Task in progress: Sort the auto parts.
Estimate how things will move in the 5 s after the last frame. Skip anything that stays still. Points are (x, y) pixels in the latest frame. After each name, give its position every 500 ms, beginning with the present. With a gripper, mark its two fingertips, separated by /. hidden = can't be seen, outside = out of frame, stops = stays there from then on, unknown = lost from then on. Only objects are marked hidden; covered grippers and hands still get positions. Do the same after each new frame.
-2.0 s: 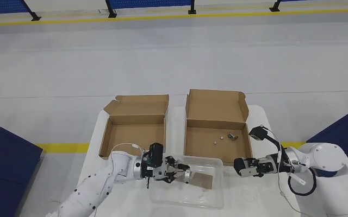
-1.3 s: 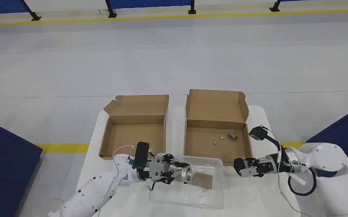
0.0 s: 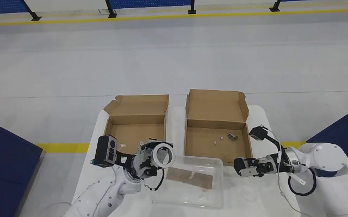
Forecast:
silver metal ring: (164, 156) (140, 162) (114, 165) (109, 149) (147, 159) (150, 170) (154, 180) (111, 169) (114, 167) (149, 141) (157, 134)
robot's left gripper: (166, 144)/(166, 146) (129, 145)/(129, 147) (121, 153)/(120, 156) (112, 130)/(112, 132) (137, 141)/(137, 144) (122, 140)/(122, 142) (153, 163)/(154, 166) (113, 150)/(113, 152) (116, 148)/(116, 151) (147, 129)/(148, 131) (146, 127)/(146, 129)

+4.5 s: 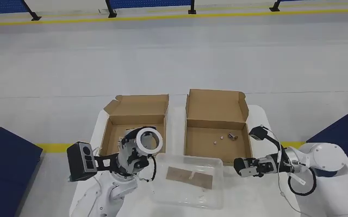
silver metal ring: (149, 141) (157, 134) (165, 127) (162, 121) (154, 114) (147, 115) (136, 119) (135, 120) (134, 122) (135, 125) (138, 131)
robot's left gripper: (147, 129)/(148, 131) (146, 127)/(146, 129) (165, 117)/(166, 118) (163, 115)/(164, 116) (152, 111)/(153, 111) (140, 108)/(141, 109) (133, 120)/(134, 120) (130, 122)/(131, 121) (131, 122)/(132, 122) (132, 124)/(133, 124) (134, 132)/(134, 132)

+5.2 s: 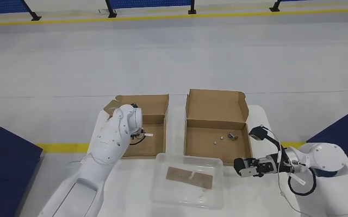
silver metal ring: (139, 133) (141, 137) (143, 140) stops
robot's left gripper: (135, 134)/(136, 134) (140, 138)/(141, 138) (140, 139)/(140, 139) (140, 141)/(141, 141) (133, 139)/(146, 138) (128, 129)/(154, 125) (135, 123)/(159, 117) (137, 130)/(160, 128) (146, 133)/(162, 136) (147, 132)/(160, 138) (147, 132)/(160, 138)

